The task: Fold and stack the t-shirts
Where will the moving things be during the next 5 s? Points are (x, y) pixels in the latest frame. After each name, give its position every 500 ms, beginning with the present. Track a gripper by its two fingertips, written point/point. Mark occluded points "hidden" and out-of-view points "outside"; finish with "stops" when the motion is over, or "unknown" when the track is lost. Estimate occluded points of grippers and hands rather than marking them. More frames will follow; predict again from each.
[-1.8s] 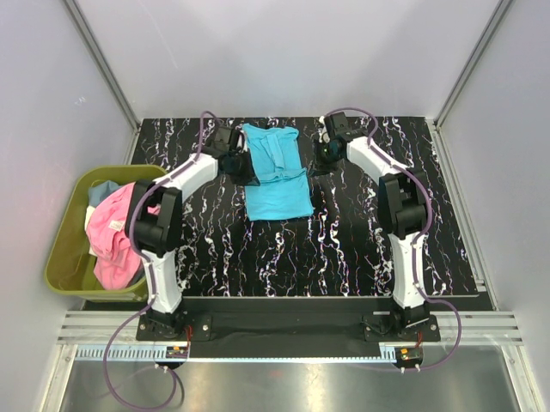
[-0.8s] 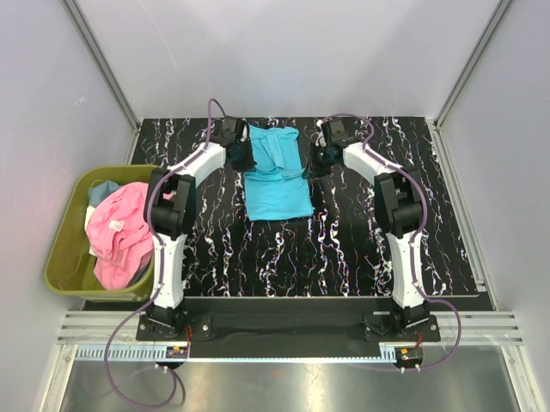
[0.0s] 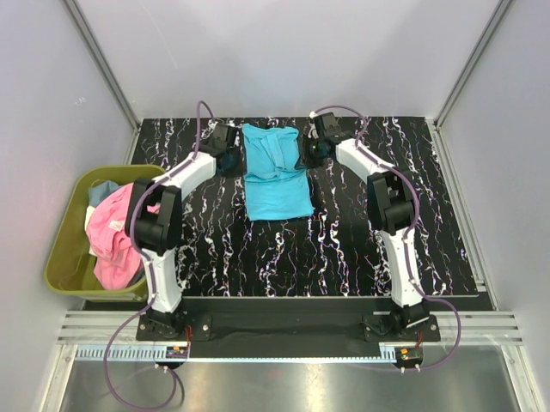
robot's left gripper: (241, 175)/(242, 175) (248, 190)/(248, 190) (251, 180)/(252, 180) (251, 172)/(252, 171) (248, 167)/(248, 167) (242, 156)/(246, 155) (253, 182)/(258, 182) (256, 218)/(260, 217) (248, 219)/(252, 218) (246, 221)/(256, 220) (239, 219)/(249, 216)
robot's right gripper: (296, 168)/(296, 168) (295, 164)/(295, 164) (297, 172)/(297, 172) (287, 182)/(287, 182) (286, 179)/(286, 179) (286, 168)/(286, 168) (292, 177)/(292, 177) (302, 200)/(302, 200) (308, 210)/(308, 210) (309, 207)/(314, 208) (309, 215)/(315, 217)

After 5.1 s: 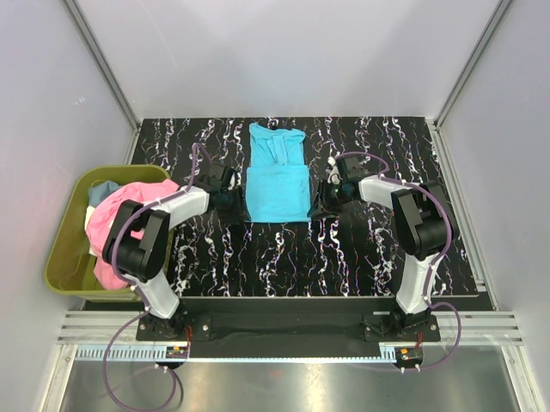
turquoise t-shirt: (278, 176) (278, 176) (281, 194) (284, 211) (284, 211) (284, 211) (284, 211) (284, 212) (282, 214) (281, 206) (278, 192)
robot's left gripper: (239, 222)/(250, 219) (246, 219)/(248, 219) (249, 238)/(249, 238) (241, 260)/(254, 256) (249, 259)/(260, 255) (253, 258)/(259, 256) (246, 261)/(257, 257) (254, 261)/(254, 261) (251, 263)/(251, 263) (250, 244)/(250, 244) (243, 192)/(243, 192)
robot's right gripper: (309, 215)/(314, 217) (311, 217)/(311, 217) (318, 237)/(318, 237) (316, 255)/(321, 257) (317, 261)/(326, 263) (315, 258)/(319, 259) (317, 259)/(317, 259) (317, 259)/(317, 259) (319, 258)/(319, 258) (318, 242)/(318, 242) (309, 192)/(309, 192)

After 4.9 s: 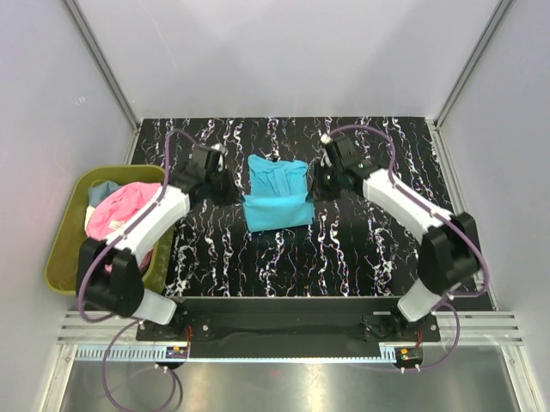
turquoise t-shirt: (278, 194) (276, 179) (274, 164) (268, 147) (267, 147) (267, 148) (269, 153) (282, 187) (285, 213) stops
robot's left gripper: (244, 200)/(244, 200) (251, 149)/(251, 149) (244, 143)/(244, 143) (237, 121)/(238, 121) (223, 135)/(232, 129) (242, 151)/(253, 147) (249, 168)/(251, 167) (262, 202)/(262, 202) (247, 229)/(260, 226) (248, 187)/(260, 190) (255, 185)/(266, 189)
robot's right gripper: (308, 200)/(308, 200) (302, 151)/(302, 151) (300, 145)/(300, 145) (288, 122)/(290, 122) (290, 136)/(304, 140) (291, 145)/(302, 147) (294, 161)/(295, 161) (303, 204)/(303, 204) (308, 228)/(321, 232) (311, 199)/(323, 201) (312, 192)/(319, 192)

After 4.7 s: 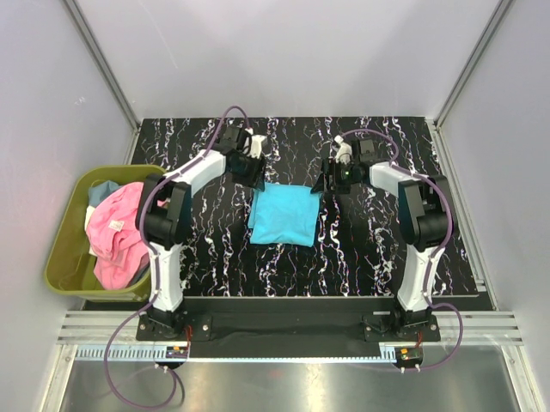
turquoise t-shirt: (284, 214) (285, 213) (285, 212) (283, 202) (279, 198) (275, 194) stops
robot's left gripper: (252, 186)/(264, 189) (260, 187)/(267, 190) (263, 186)/(263, 186) (250, 165)/(250, 165) (242, 165)/(252, 164) (258, 157)/(269, 158) (260, 212)/(270, 210) (251, 207)/(263, 205) (244, 213)/(254, 211) (238, 205)/(249, 203) (264, 210)/(274, 208)
robot's right gripper: (312, 192)/(324, 194) (313, 193)/(315, 193) (314, 186)/(314, 186) (304, 174)/(304, 174) (297, 160)/(305, 163) (308, 167)/(308, 167) (289, 217)/(289, 217) (280, 208)/(280, 208) (275, 218)/(275, 218) (287, 195)/(290, 198) (301, 185)/(315, 196)

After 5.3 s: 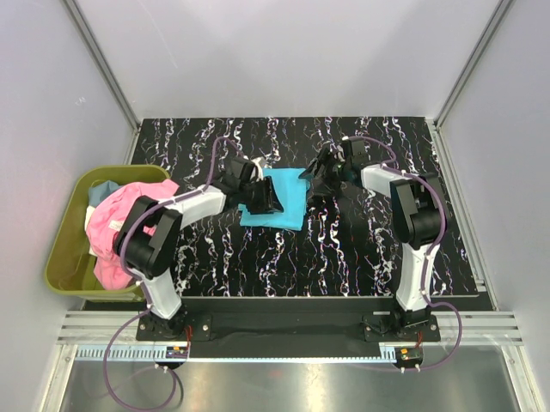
turquoise t-shirt: (274, 197) (273, 198) (272, 199) (272, 198) (272, 198) (280, 193) (288, 187) (311, 176) (364, 160) (380, 149) (392, 143)
robot's left gripper: (274, 212)/(283, 210) (278, 218)/(288, 217) (278, 219)/(288, 218) (275, 217)/(287, 217) (248, 182)/(262, 183) (241, 201)/(254, 202) (244, 200)/(258, 203) (250, 201)/(262, 205) (254, 204)/(266, 208) stops
robot's right gripper: (300, 178)/(313, 190) (296, 175)/(306, 184) (297, 177)/(299, 179) (296, 174)/(298, 175) (295, 175)/(303, 181) (295, 182)/(302, 187) (300, 187)/(300, 187) (339, 168)/(339, 168) (389, 151)/(389, 151) (405, 143)/(405, 143) (416, 137)/(416, 137)

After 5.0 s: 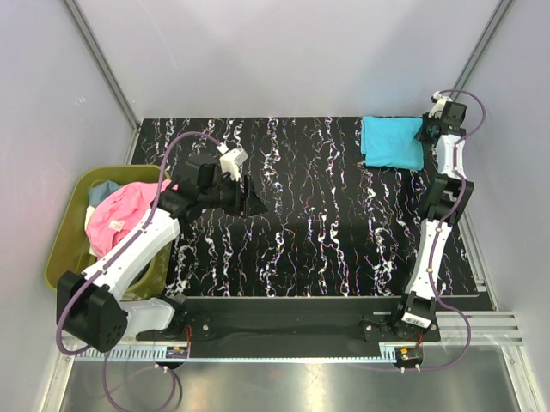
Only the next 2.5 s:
robot's left gripper: (256, 206)/(268, 210) (256, 209)/(268, 212) (251, 198)/(264, 203) (223, 180)/(248, 190) (217, 189)/(241, 197) (217, 190)/(241, 199)
robot's right gripper: (416, 137)/(416, 137) (413, 129)/(430, 131) (399, 120)/(422, 129) (357, 168)/(379, 177) (373, 192)/(397, 200) (371, 194)/(394, 203)

